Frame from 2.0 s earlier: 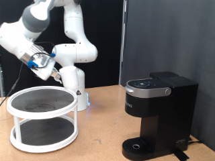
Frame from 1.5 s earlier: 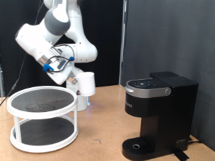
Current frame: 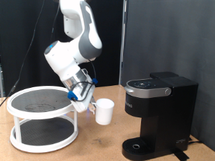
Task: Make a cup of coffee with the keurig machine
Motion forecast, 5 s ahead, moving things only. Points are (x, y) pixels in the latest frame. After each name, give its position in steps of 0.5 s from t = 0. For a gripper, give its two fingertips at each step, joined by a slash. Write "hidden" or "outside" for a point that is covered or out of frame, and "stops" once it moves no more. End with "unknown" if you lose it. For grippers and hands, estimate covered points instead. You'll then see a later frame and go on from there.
white mug: (103, 112) (110, 118) (117, 124) (124, 129) (129, 131) (133, 134) (134, 134) (135, 135) stops
gripper: (94, 107)/(94, 107) (101, 118)/(101, 118) (108, 124)/(108, 124) (115, 125)/(115, 125) (121, 127)/(121, 127) (124, 129)/(124, 129) (125, 129)/(125, 130) (125, 128)/(125, 130) (122, 124)/(123, 131) (112, 114)/(114, 122) (114, 103)/(119, 111)

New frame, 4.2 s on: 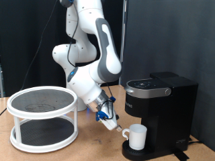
gripper: (118, 119)/(120, 128) (112, 113)/(115, 121) (116, 96)/(122, 103) (117, 81)/(125, 86) (119, 69)/(127, 70) (120, 57)/(127, 58) (122, 58)/(131, 58) (123, 55)/(134, 55) (120, 55)/(133, 57) (125, 55)/(138, 60) (131, 56)/(145, 61)

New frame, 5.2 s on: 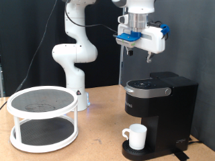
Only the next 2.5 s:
gripper: (132, 56)/(146, 61) (132, 61)/(146, 68) (138, 70)/(144, 73) (141, 78)/(141, 78) (141, 80)/(141, 80) (140, 82)/(140, 82)

